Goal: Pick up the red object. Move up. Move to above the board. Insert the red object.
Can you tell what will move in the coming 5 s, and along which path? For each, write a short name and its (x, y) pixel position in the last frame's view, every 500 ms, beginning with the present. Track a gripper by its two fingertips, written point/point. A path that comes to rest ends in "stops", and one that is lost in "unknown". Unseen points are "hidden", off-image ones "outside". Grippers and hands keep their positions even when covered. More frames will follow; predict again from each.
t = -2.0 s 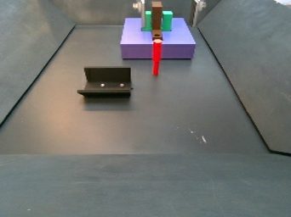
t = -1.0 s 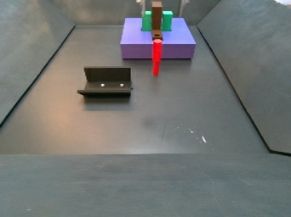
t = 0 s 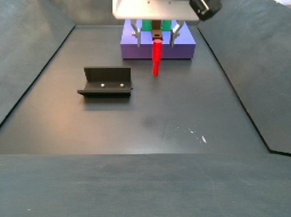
red peg: (156, 57) (156, 57) (156, 57) (156, 57) (156, 57) (156, 58) (158, 58) (161, 44) (164, 8) hidden hidden
gripper: (139, 44)/(169, 45) (141, 50)/(171, 50) (142, 51)/(172, 51) (142, 53)/(172, 53) (151, 53)/(164, 53) (149, 54)/(163, 54) (151, 52)/(165, 53) (151, 43)/(165, 44) outside outside outside

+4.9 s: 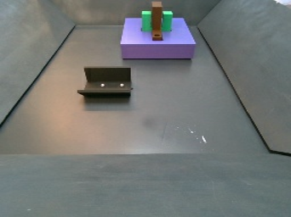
red peg: hidden hidden hidden (155, 1) (154, 13) (157, 17) (159, 18) (159, 18) (157, 18) (156, 21) (156, 27)
gripper: outside outside outside outside (147, 7)/(159, 7) (150, 11)/(163, 11) (152, 13)/(164, 12) (152, 13)/(164, 12) (150, 12)/(163, 12) (149, 16)/(161, 16) (149, 23)/(161, 23)

